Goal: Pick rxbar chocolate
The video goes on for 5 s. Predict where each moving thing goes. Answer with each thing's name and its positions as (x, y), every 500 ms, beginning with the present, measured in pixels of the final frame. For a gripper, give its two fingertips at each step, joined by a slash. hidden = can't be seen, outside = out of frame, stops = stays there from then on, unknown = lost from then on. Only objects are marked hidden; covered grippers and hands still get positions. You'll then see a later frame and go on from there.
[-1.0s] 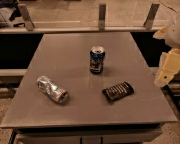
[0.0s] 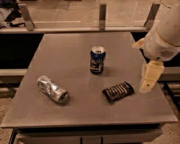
black rxbar chocolate bar: (118, 92) (118, 92) (118, 92) (117, 90) (117, 90) (117, 89) (116, 85) (116, 85) (116, 85) (116, 87) (116, 87)
robot gripper: (133, 46)/(143, 92) (118, 61)/(136, 102) (114, 70)/(130, 102) (117, 78)/(125, 94) (118, 82)/(122, 92) (117, 79)/(124, 95) (114, 71)/(132, 105) (114, 70)/(131, 102) (114, 69)/(131, 100) (117, 78)/(125, 93) (117, 79)/(123, 91)

